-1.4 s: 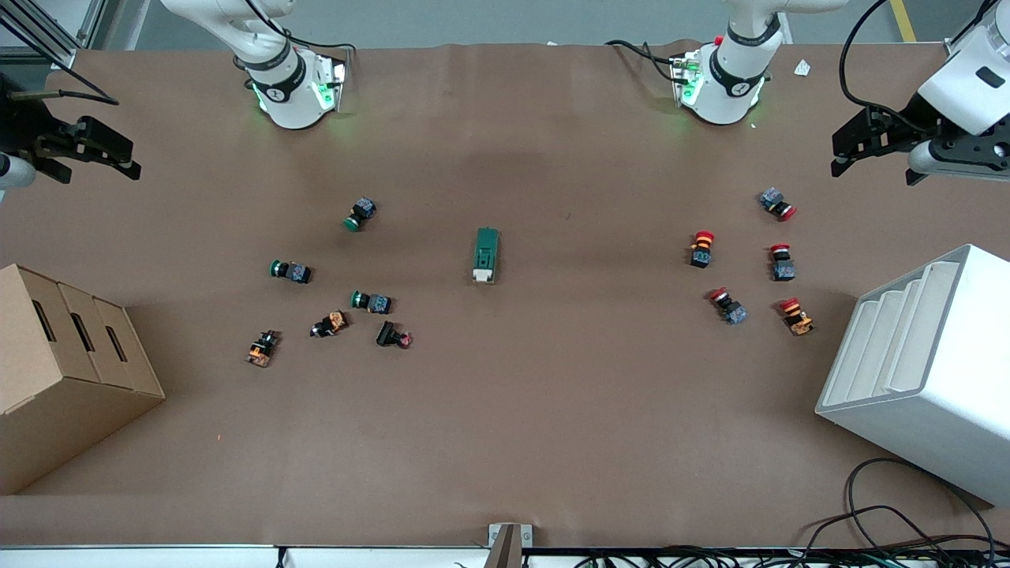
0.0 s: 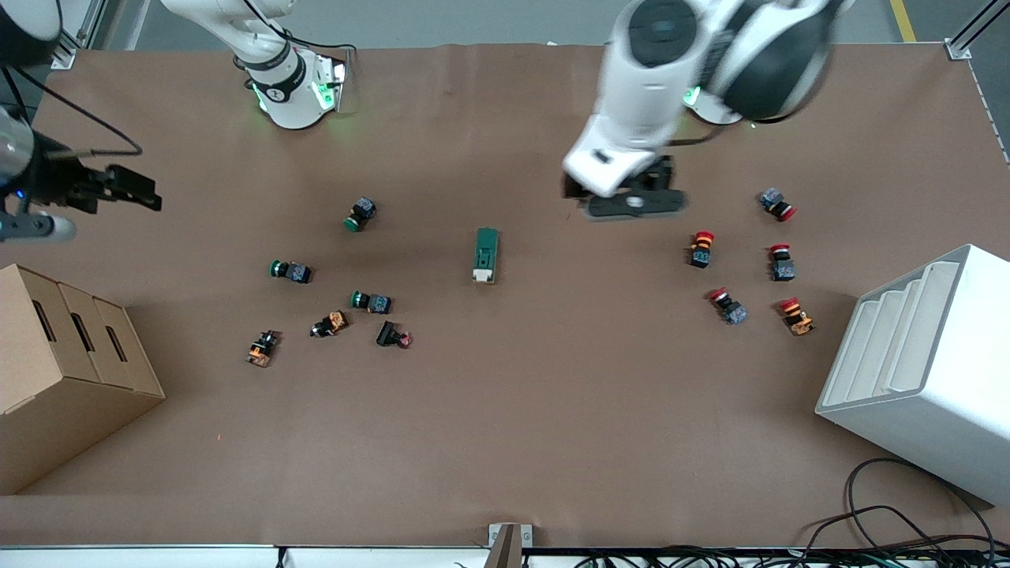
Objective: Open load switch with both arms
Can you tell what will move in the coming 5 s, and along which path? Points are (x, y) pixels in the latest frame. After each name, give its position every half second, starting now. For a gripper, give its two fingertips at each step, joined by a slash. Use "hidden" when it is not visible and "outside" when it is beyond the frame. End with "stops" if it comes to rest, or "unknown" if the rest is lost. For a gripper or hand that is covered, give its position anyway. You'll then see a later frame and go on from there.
robot's left gripper: (581, 204)/(637, 200) (488, 214)/(532, 199) (468, 234)/(507, 220) (458, 236)/(495, 230) (473, 245)/(511, 241) stops
robot's right gripper: (99, 209)/(159, 206) (137, 260)/(191, 260) (239, 261)/(286, 280) (355, 258)/(386, 293) (429, 263)/(448, 303) (462, 249)/(478, 287) (464, 244)/(479, 281) (458, 225)/(475, 263) (461, 207)/(480, 244) (464, 198)/(483, 235) (466, 199)/(485, 234)

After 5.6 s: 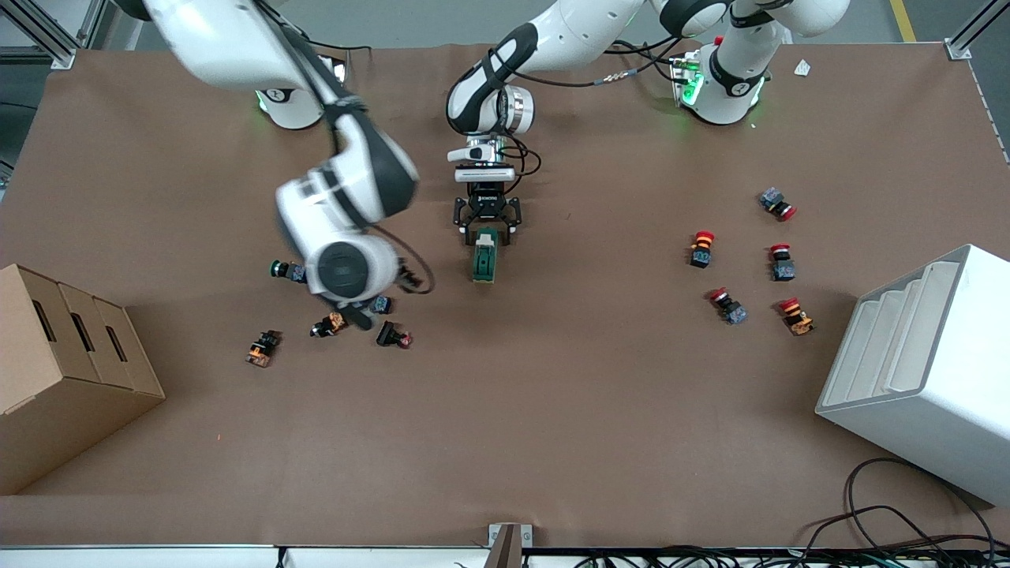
robot's left gripper: (469, 246)/(507, 245) (469, 246)/(507, 245) (469, 246)/(507, 245) (469, 246)/(507, 245) (470, 246)/(504, 243) (471, 247)/(503, 242) (455, 238)/(488, 230) (464, 241)/(503, 228) (529, 276)/(578, 261) (633, 313)/(690, 299) (718, 321)/(780, 311)
robot's right gripper: (368, 246)/(406, 274) (233, 275)/(284, 284) (137, 265)/(191, 266) (109, 250)/(167, 251) (108, 233)/(166, 232) (112, 217)/(172, 216) (107, 196)/(168, 195) (94, 164)/(157, 163) (81, 161)/(143, 162) (86, 161)/(148, 162) (90, 161)/(152, 161)

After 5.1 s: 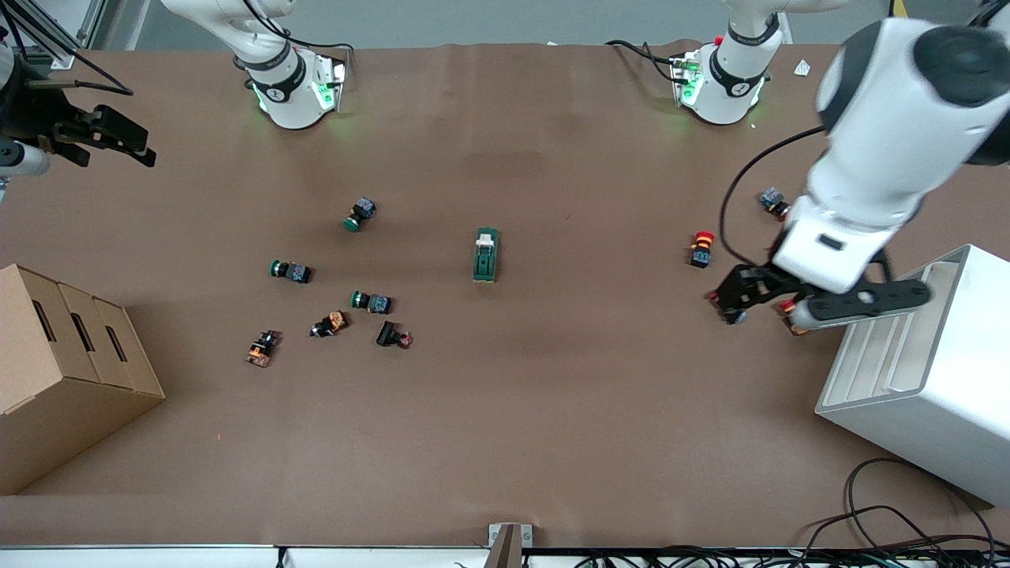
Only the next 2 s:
robot's left gripper: (733, 319)/(796, 308) (830, 274)/(898, 269) (855, 214)/(923, 213) (845, 186)/(910, 184) (833, 182)/(898, 181)

